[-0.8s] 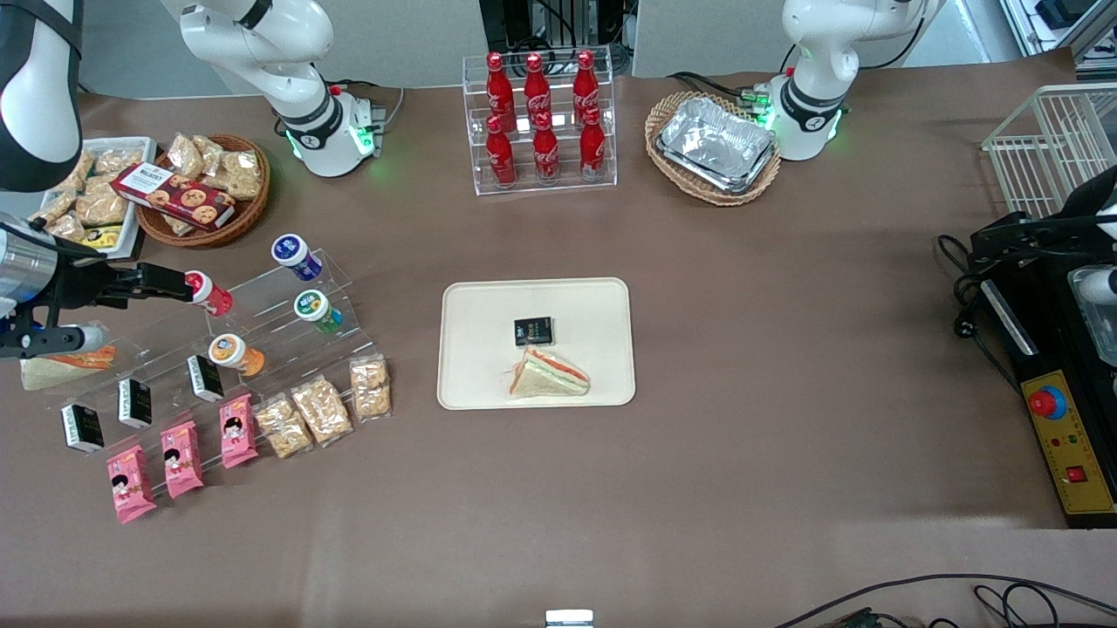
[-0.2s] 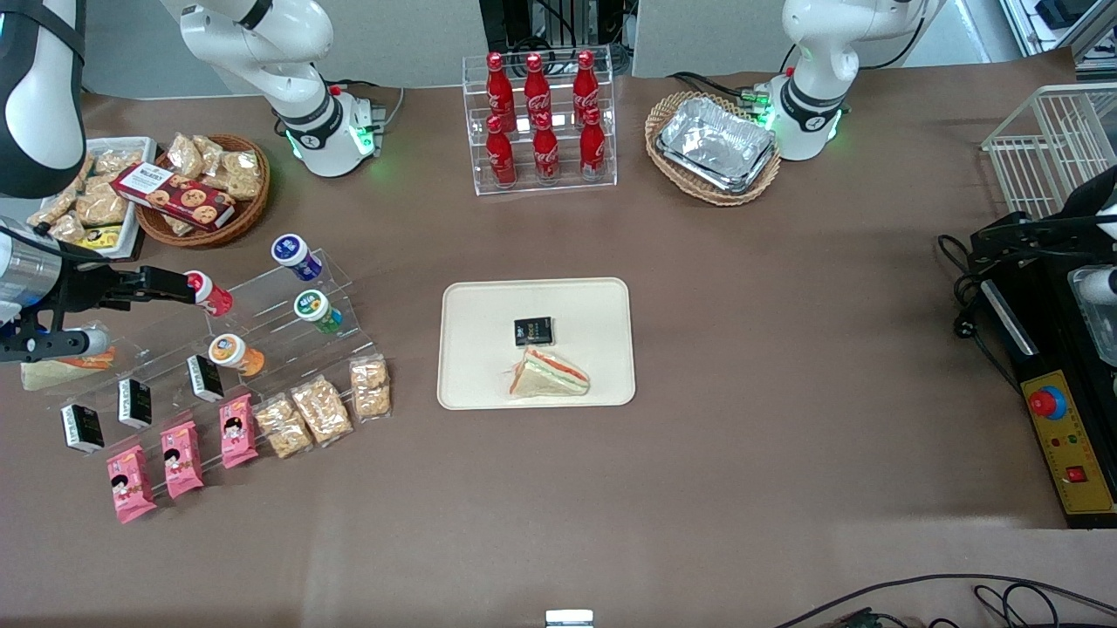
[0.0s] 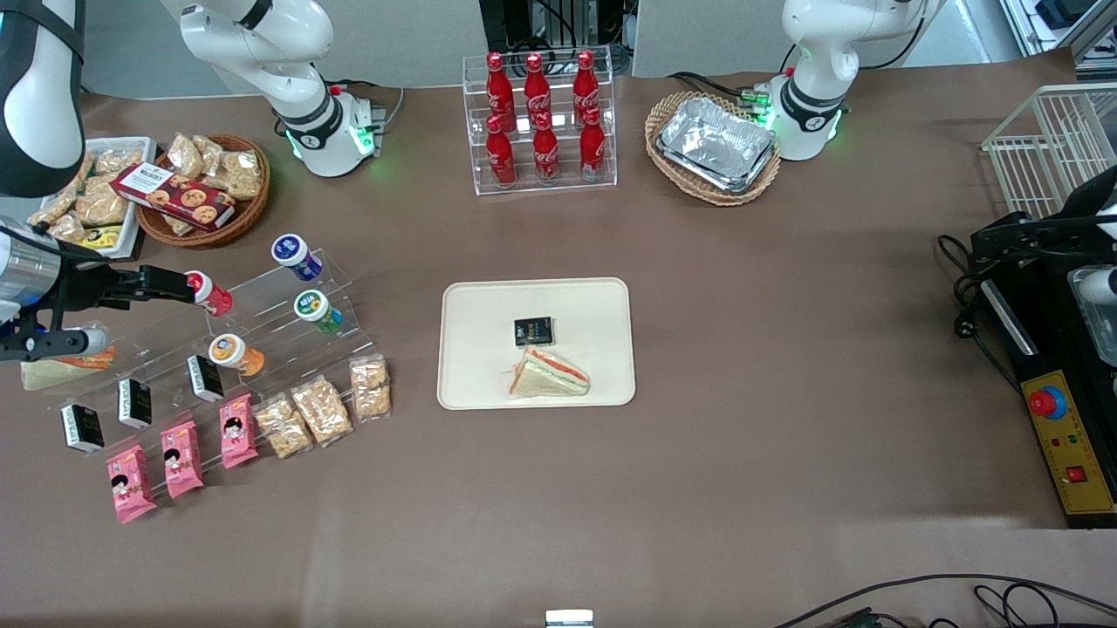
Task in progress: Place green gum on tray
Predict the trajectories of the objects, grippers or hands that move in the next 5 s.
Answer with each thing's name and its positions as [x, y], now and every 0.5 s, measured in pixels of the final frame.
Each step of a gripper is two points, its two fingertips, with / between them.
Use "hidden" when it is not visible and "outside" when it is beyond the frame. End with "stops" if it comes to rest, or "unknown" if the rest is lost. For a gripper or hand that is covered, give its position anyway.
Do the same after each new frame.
green gum bottle with white lid: [318, 310] [318, 310] [318, 310] [318, 310] [318, 310] [318, 310] [312, 310] [316, 306] [341, 298] [373, 293] [436, 303]
gripper: [133, 302]/[192, 296] [139, 272]/[198, 268] [210, 266]/[265, 262] [254, 285]/[304, 281] [277, 304]/[325, 300] [294, 309]/[331, 306] [299, 310]/[328, 307] [259, 296]/[292, 291] [234, 278]/[269, 273] [349, 288]/[382, 286] [419, 296]/[448, 295]

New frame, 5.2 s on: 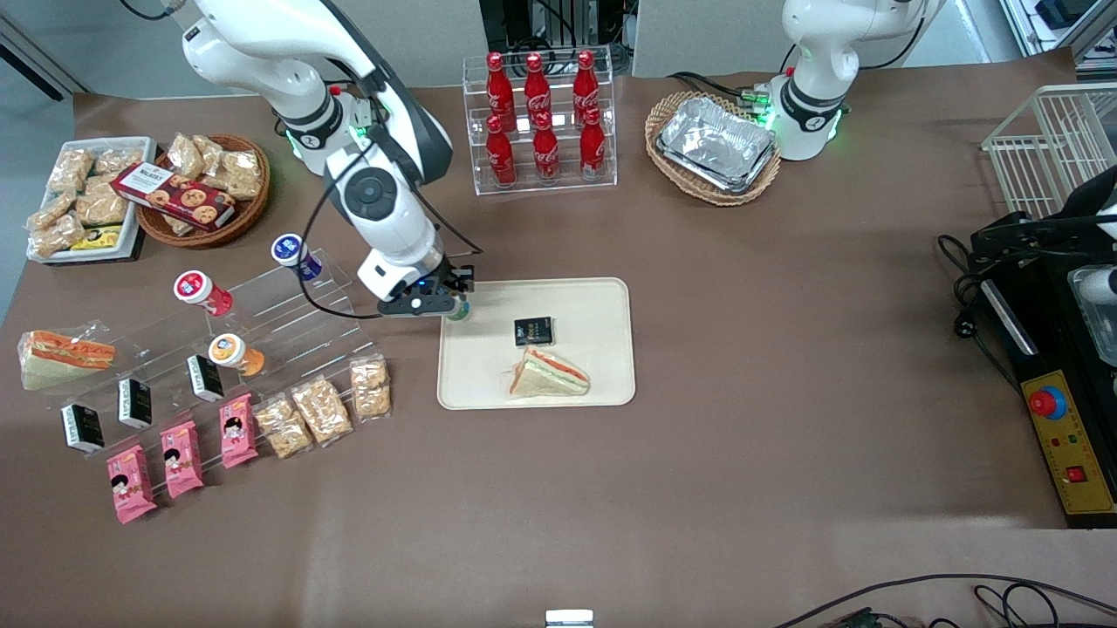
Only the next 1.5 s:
gripper: [435, 298]/[464, 296] [443, 302]/[476, 300] [405, 315]/[452, 315] [261, 305]/[314, 311]

